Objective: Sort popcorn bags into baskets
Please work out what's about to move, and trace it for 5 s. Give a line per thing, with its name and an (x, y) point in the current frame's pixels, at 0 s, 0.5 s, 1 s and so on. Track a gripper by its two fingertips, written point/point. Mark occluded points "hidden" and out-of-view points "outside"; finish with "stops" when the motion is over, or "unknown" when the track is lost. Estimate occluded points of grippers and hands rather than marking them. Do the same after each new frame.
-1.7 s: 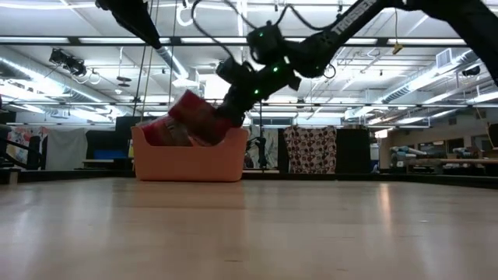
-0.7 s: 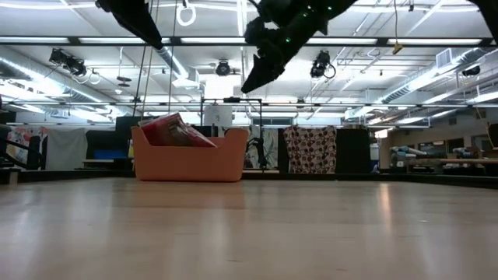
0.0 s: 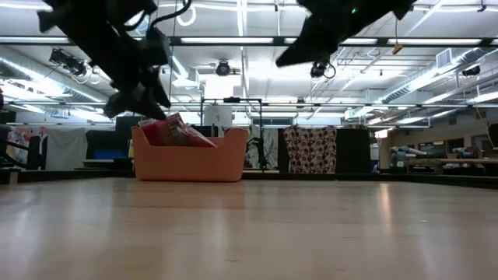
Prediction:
red popcorn bag: (192, 142) (192, 142) (192, 142) (201, 139) (204, 130) (203, 134) (201, 141) stops
red popcorn bag: (167, 137) (167, 137) (167, 137) (167, 137) (167, 137) (167, 137) (167, 137) (167, 137) (167, 137) (172, 135) (185, 130)
robot's left gripper: (169, 106)/(165, 119) (184, 115)/(174, 130) (197, 135)/(184, 149) (200, 132)/(199, 133) (203, 105)/(202, 105) (191, 113)/(189, 119) (197, 84)/(196, 90) (171, 99)/(173, 102) (165, 116)/(168, 120) (167, 129)/(167, 130) (173, 90)/(173, 90)
robot's right gripper: (276, 65)/(276, 68) (285, 55)/(284, 59) (293, 41)/(292, 47) (299, 38)/(299, 45) (298, 39)/(298, 45) (294, 45)/(295, 51) (296, 49)/(296, 54) stops

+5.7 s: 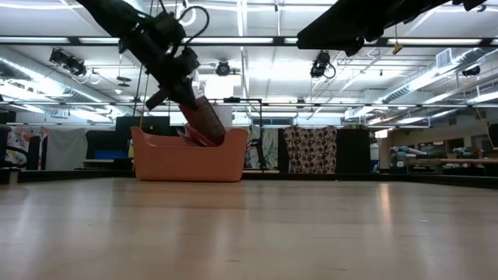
red popcorn bag: (203, 123) (203, 130) (202, 136) stops
robot's left gripper: (198, 108)/(197, 109) (179, 120)/(175, 125) (180, 96)/(179, 96) (176, 88)/(175, 87) (161, 80)/(161, 80) (151, 89)/(151, 88) (149, 74)/(148, 72) (122, 17)/(120, 15) (115, 3)/(113, 1) (119, 28)/(117, 26) (108, 19)/(106, 16)
robot's right gripper: (298, 39)/(297, 46) (300, 46)/(300, 52) (318, 73)/(317, 78) (353, 56)/(349, 64) (383, 30)/(376, 41) (382, 35)/(377, 44) (382, 34)/(377, 44) outside/(397, 8) outside/(402, 6) (396, 16)/(393, 25) (395, 35)/(398, 42)

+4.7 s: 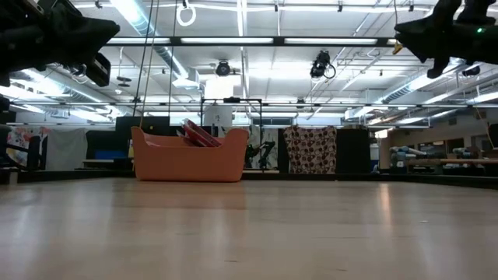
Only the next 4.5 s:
robot's left gripper: (119, 29)/(117, 26) (107, 18)/(105, 16) (112, 23)/(110, 20) (112, 23)/(110, 20) (87, 3)/(83, 1) (71, 25)/(67, 22) (61, 18)/(56, 16) stops
robot's right gripper: (393, 27)/(394, 35) (395, 33)/(396, 41) (378, 92)/(381, 96) stops

